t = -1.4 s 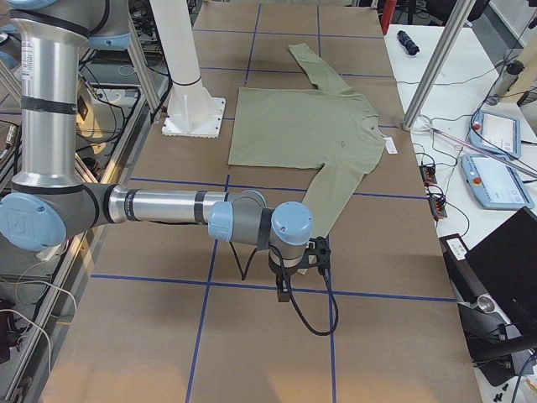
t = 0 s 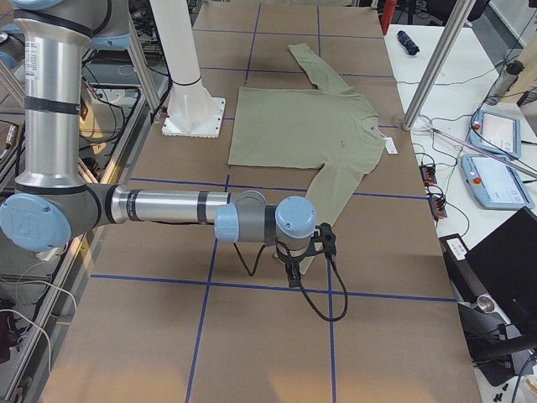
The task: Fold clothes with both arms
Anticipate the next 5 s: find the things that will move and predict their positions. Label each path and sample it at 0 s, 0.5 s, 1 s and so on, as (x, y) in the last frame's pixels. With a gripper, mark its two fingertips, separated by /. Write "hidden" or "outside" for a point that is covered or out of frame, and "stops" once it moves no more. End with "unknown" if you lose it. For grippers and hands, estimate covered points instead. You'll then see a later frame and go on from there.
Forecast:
olive green long-sleeve shirt: (311, 140) (311, 140) (311, 140) (311, 140) (311, 140) (311, 140) (311, 140) (311, 139) (311, 135) (311, 130) (309, 125)
robot's right gripper: (289, 247)/(295, 275) (291, 248)/(298, 273) (292, 251)/(297, 275) (293, 251)/(299, 275) (294, 250)/(299, 272) (294, 255)/(297, 270) (295, 261)/(296, 262) (297, 249)/(297, 250) (317, 199)/(318, 200) (349, 126)/(349, 127) (349, 73)/(349, 74)

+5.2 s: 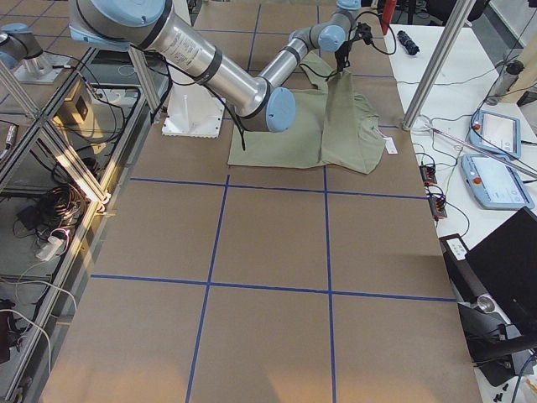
robot's left gripper: outside outside outside outside outside (305, 7)/(306, 13) (298, 25)/(302, 30) (295, 35)/(299, 40) (293, 39)/(296, 46) (294, 42)/(298, 48) (295, 43)/(298, 49)
robot's right gripper: (340, 71)/(341, 71) (324, 75)/(325, 76) (324, 73)/(326, 77) (323, 63)/(327, 77) (319, 73)/(321, 87) (325, 98)/(325, 114) (323, 125)/(324, 143) (315, 144)/(319, 162) (314, 147)/(318, 165) (313, 146)/(317, 164) (311, 142)/(315, 159)

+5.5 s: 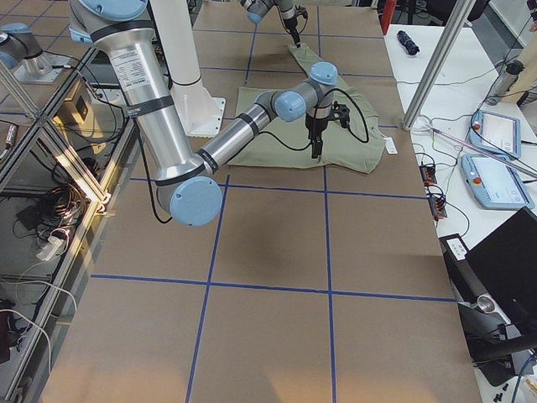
robot's left gripper: (296, 44)/(298, 49) (296, 45)/(298, 49) (296, 45)/(298, 49) (296, 46)/(298, 48) (297, 47)/(297, 48) (297, 48)/(297, 48) (304, 51)/(304, 51) (316, 59)/(316, 60) (328, 74)/(328, 74) (323, 108)/(323, 109) (316, 124)/(316, 124)
robot's right gripper: (311, 140)/(314, 158) (311, 139)/(314, 157) (310, 139)/(314, 157) (310, 139)/(314, 157) (310, 139)/(313, 157) (310, 139)/(313, 156) (306, 136)/(309, 153) (301, 145)/(304, 163) (300, 172)/(303, 191) (298, 180)/(301, 201) (299, 179)/(301, 200)

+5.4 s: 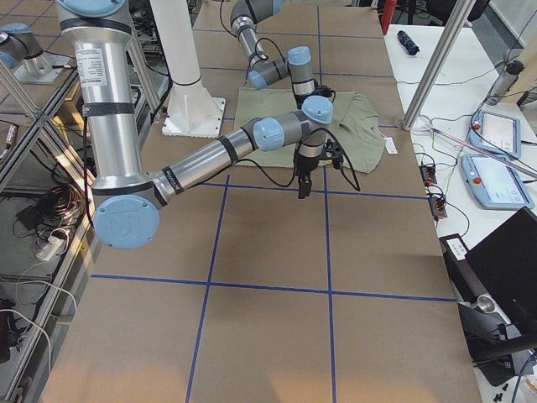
robot's left gripper: (309, 138)/(315, 140) (306, 126)/(316, 131) (298, 96)/(304, 103) (291, 61)/(292, 68) (289, 55)/(290, 62) (289, 56)/(290, 63) (289, 56)/(290, 63) (289, 57)/(290, 64) (270, 68)/(273, 76) (246, 81)/(249, 91) (243, 86)/(246, 95)
robot's right gripper: (299, 177)/(301, 197) (297, 166)/(299, 187) (288, 149)/(288, 167) (258, 140)/(256, 156) (244, 146)/(241, 162) (239, 153)/(237, 168) (237, 160)/(236, 166) (235, 161)/(235, 162) (236, 155)/(236, 156) (237, 151)/(236, 151) (237, 149)/(237, 149)

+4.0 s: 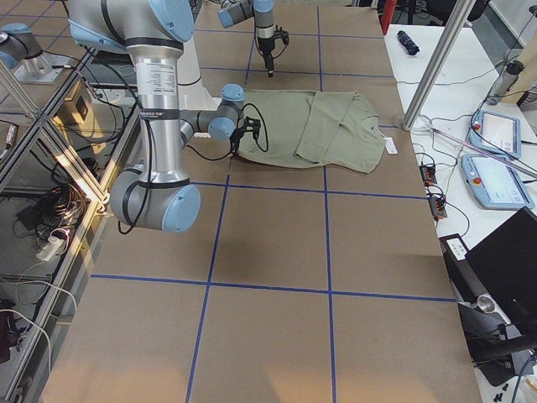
olive green long-sleeve shirt: (307, 128) (307, 128) (308, 128) (307, 127) (306, 125) (306, 124) (299, 123) (291, 123) (292, 122) (299, 120) (304, 120)
robot's left gripper: (269, 69)/(272, 77) (246, 82)/(249, 91) (243, 86)/(246, 95) (243, 89)/(244, 94) (242, 91)/(242, 91) (241, 77)/(241, 77) (229, 55)/(229, 55) (227, 53)/(227, 53) (257, 51)/(257, 51) (282, 57)/(282, 57) (307, 64)/(307, 64)
robot's right gripper: (236, 155)/(236, 156) (237, 151)/(236, 151) (237, 149)/(237, 149) (238, 149)/(238, 149) (239, 148)/(239, 149) (236, 139)/(236, 140) (217, 124)/(217, 125) (217, 114)/(217, 114) (256, 117)/(255, 117) (294, 121)/(294, 122) (316, 126)/(315, 126)

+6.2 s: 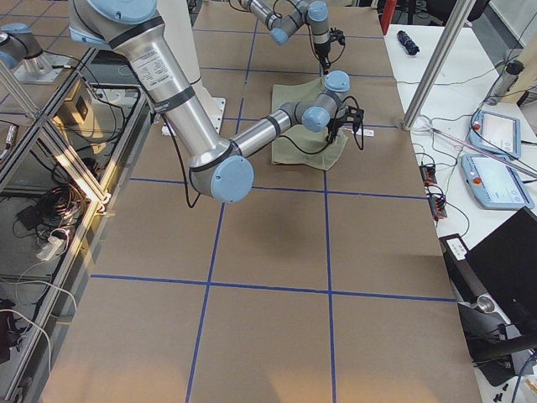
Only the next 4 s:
robot's left gripper: (325, 74)/(325, 74) (326, 75)/(326, 75) (326, 75)/(327, 76) (323, 69)/(329, 78) (321, 66)/(328, 74) (317, 68)/(324, 76) stops
robot's right gripper: (332, 142)/(332, 142) (332, 139)/(332, 140) (331, 137)/(330, 141) (327, 130)/(323, 147) (290, 146)/(285, 163) (277, 151)/(273, 166) (277, 154)/(275, 163) (276, 156)/(276, 156) (257, 157)/(256, 158)

